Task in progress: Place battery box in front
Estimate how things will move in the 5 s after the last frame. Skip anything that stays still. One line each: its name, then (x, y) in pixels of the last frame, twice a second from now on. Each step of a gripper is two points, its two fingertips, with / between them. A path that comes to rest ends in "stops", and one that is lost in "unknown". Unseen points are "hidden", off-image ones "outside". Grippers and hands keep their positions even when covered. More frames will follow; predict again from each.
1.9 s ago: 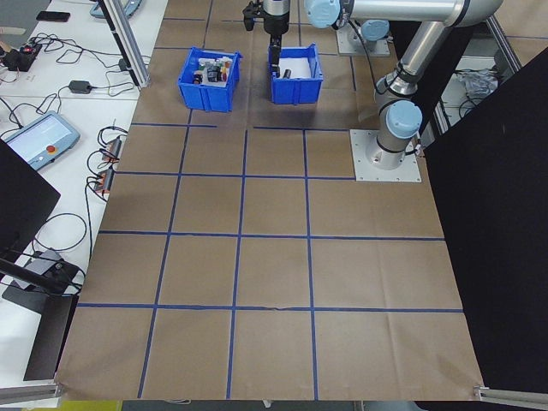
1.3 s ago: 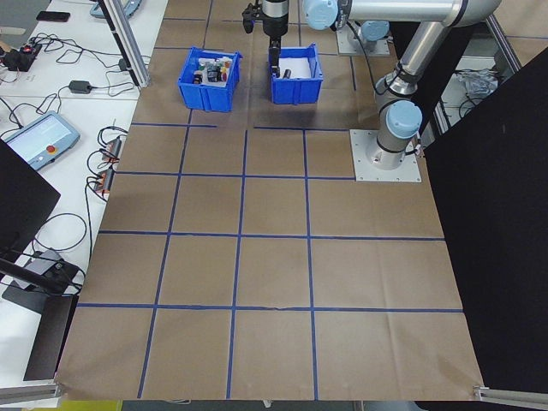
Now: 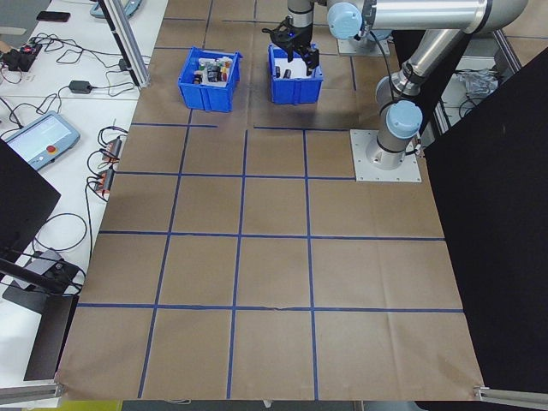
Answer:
blue bin with assorted parts: (209, 80) (209, 80) (209, 80) (209, 80) (209, 80) (204, 77) (200, 75) (195, 73) (195, 46) (195, 19) (215, 11)
blue bin with black batteries: (295, 75) (295, 75) (295, 75) (295, 75) (295, 75) (295, 75) (294, 75) (294, 75) (286, 75) (278, 74) (255, 75)
left gripper: outside outside outside (217, 56)/(239, 55) (213, 71)/(235, 71) (212, 66)/(229, 65) (212, 59)/(223, 59) (211, 53)/(218, 52) outside outside outside
right gripper: (309, 74)/(290, 62) (314, 69)/(294, 62) (319, 63)/(298, 62) (323, 59)/(300, 62) (322, 61)/(300, 63) (319, 62)/(302, 64) (317, 64)/(305, 65) (314, 66)/(307, 66) (309, 66)/(303, 65) (304, 65)/(298, 64) (280, 67)/(274, 66)

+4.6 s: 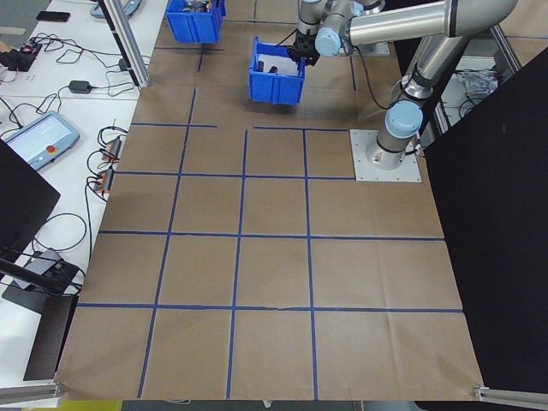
blue bin with assorted parts: (195, 15) (219, 10) (242, 5) (260, 1) (263, 2) (267, 2) (271, 7) (275, 18) (280, 30) (281, 43) (280, 57)
blue bin with black batteries: (277, 74) (251, 75) (224, 76) (205, 76) (204, 74) stops
left gripper: outside outside outside outside outside outside outside outside (300, 18)/(307, 21) (299, 28)/(306, 31) (299, 42)/(306, 46)
right gripper: (303, 65)/(297, 64) (276, 67)/(270, 66) (250, 70)/(244, 67) (231, 70)/(224, 67) (232, 66)/(219, 64) (233, 62)/(214, 60) (235, 60)/(216, 57) (241, 59)/(230, 53) (246, 58)/(243, 50) (258, 59)/(257, 50) (273, 60)/(272, 51)

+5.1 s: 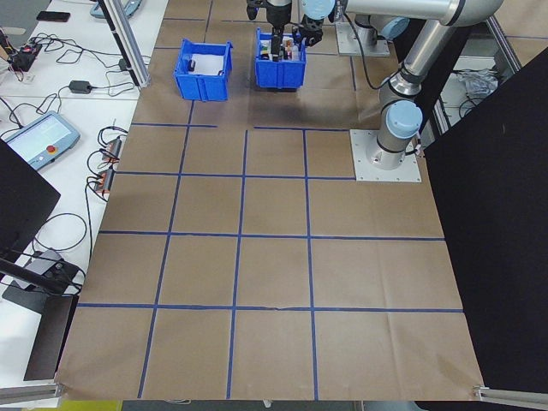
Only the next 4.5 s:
blue bin with assorted parts: (280, 60) (281, 66) (281, 69) stops
left gripper: (299, 45)/(306, 49) (299, 51)/(306, 55) (298, 54)/(307, 58) (295, 56)/(308, 61) outside outside outside outside outside outside

